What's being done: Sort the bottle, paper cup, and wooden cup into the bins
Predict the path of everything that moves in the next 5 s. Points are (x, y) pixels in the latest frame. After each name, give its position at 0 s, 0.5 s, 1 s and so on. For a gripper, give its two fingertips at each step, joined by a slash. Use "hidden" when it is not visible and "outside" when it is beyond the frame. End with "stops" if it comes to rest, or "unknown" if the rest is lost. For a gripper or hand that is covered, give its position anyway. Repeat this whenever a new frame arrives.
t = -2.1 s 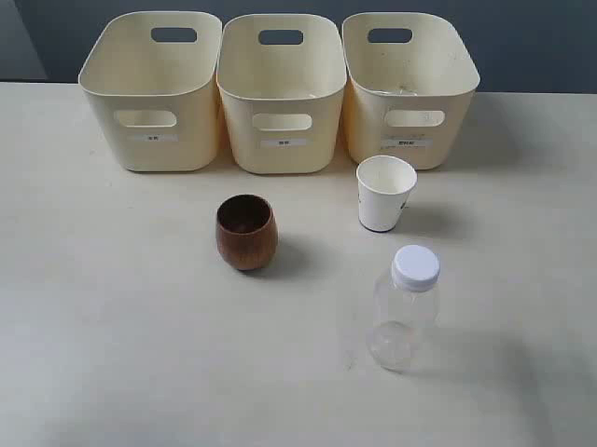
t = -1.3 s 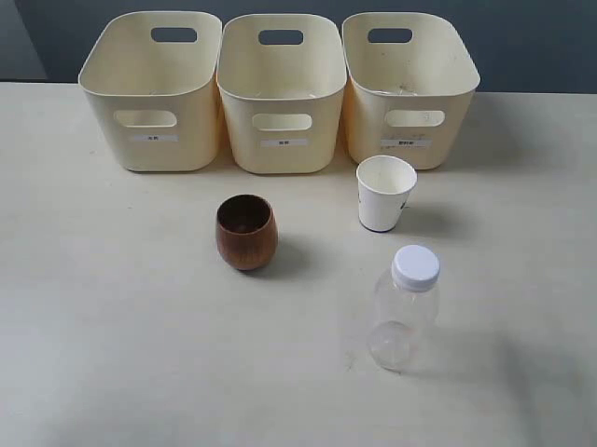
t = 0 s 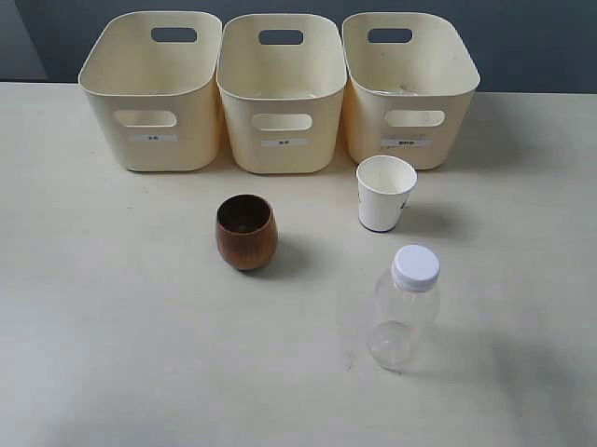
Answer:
robot's right gripper: outside outside outside (505, 290)/(555, 235) (473, 295)/(527, 232) (473, 274)/(531, 219) (477, 238)/(538, 201) (440, 243)/(493, 212) (418, 254)/(468, 224) (416, 257)/(466, 223) (414, 243)/(466, 208)

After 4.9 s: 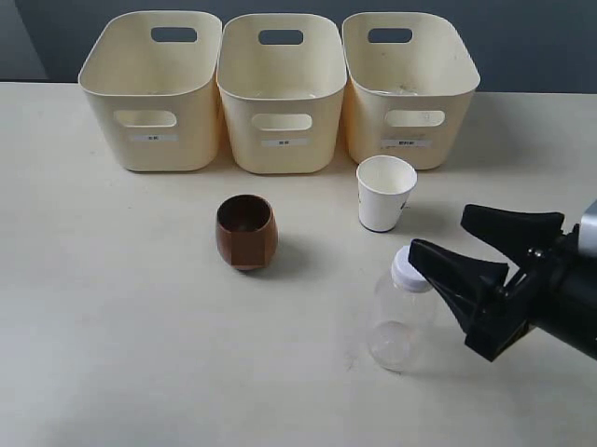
clear plastic bottle with white cap: (403, 308) (403, 308) (403, 308) (403, 308) (409, 274) (418, 204) (428, 90) (435, 30) (427, 41) (415, 75) (403, 110)
robot's right gripper: (414, 246)/(466, 211) (398, 263)/(445, 227) (384, 277)/(428, 245) (379, 267)/(422, 238) (387, 253)/(416, 237) (426, 138)/(457, 133) outside outside outside outside outside

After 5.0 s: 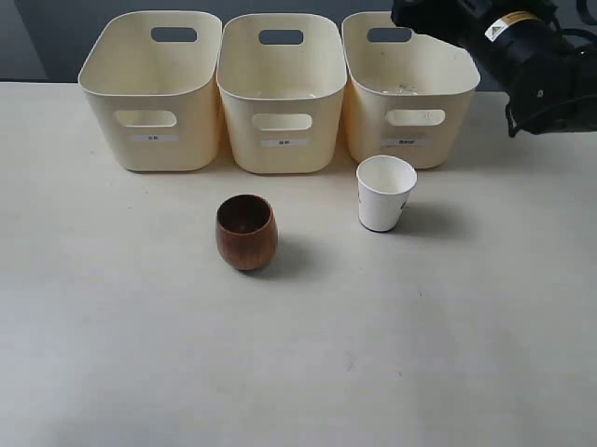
white paper cup: (385, 193) (385, 193) (385, 193) (385, 193) (385, 193) (385, 193) (389, 193) (386, 170) (326, 71) (291, 16) (286, 10)
robot's right gripper: outside (424, 7)/(478, 6) (407, 113)/(458, 116) (396, 161)/(443, 165) (390, 165)/(435, 171) (389, 173)/(432, 179) (391, 183)/(428, 188) (409, 182)/(411, 182) (348, 64)/(349, 65) (314, 1)/(315, 1) outside

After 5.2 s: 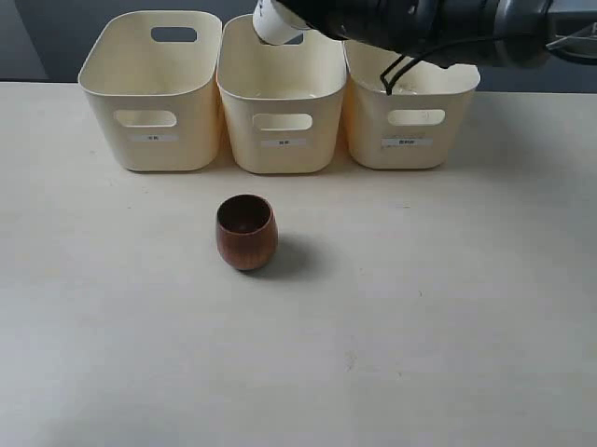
white paper cup: (285, 8) (289, 25) (291, 78) (295, 106) (299, 102) (299, 102) hidden hidden hidden hidden (299, 102)
robot's right gripper: (306, 2)/(307, 2) (311, 18)/(314, 18) (293, 27)/(329, 31) (284, 23)/(318, 25) (285, 103)/(318, 101) (253, 140)/(309, 140) (210, 186)/(267, 176) (226, 202)/(280, 189) (225, 200)/(281, 188) (230, 217)/(284, 206) (238, 222)/(280, 214)

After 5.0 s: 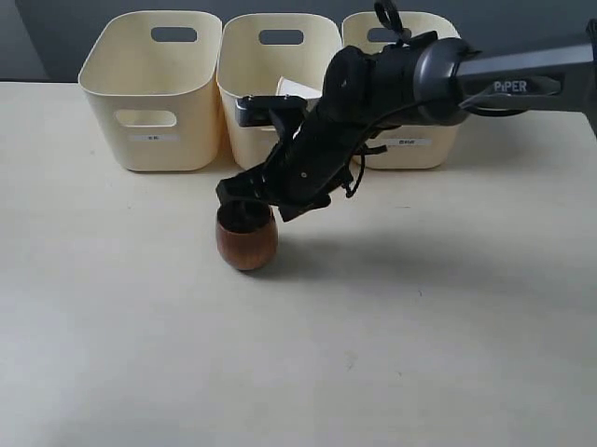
brown wooden cup: (246, 232) (200, 145) (154, 58) (134, 31) (132, 44) (137, 65) (142, 85) (143, 105) (140, 112) (141, 107) (141, 107)
robot's right gripper: (238, 222)/(280, 214) (260, 219)/(265, 217) (182, 43)/(189, 44) (160, 16)/(166, 17) (165, 40)/(170, 41) (159, 34)/(183, 36) (153, 39)/(186, 42) (149, 44)/(183, 45) (141, 26)/(176, 23) (148, 32)/(184, 24) (153, 21)/(191, 12)

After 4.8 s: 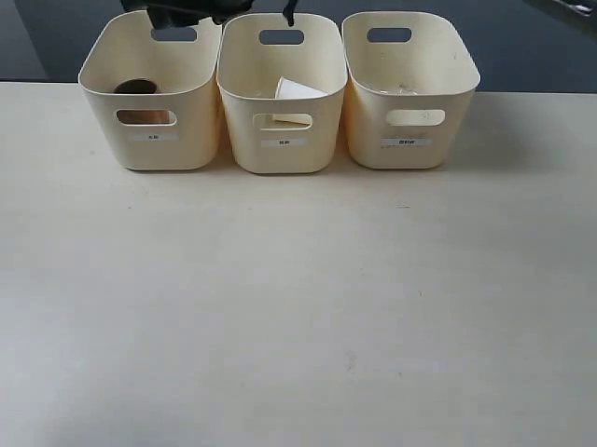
robot's right gripper: (149, 20)/(186, 12) (163, 27)/(202, 17) (168, 34)/(207, 24) (172, 46)/(211, 35) outside outside outside (561, 106)/outside (518, 205)/(566, 187) (490, 230)/(534, 225) (494, 224)/(538, 214)

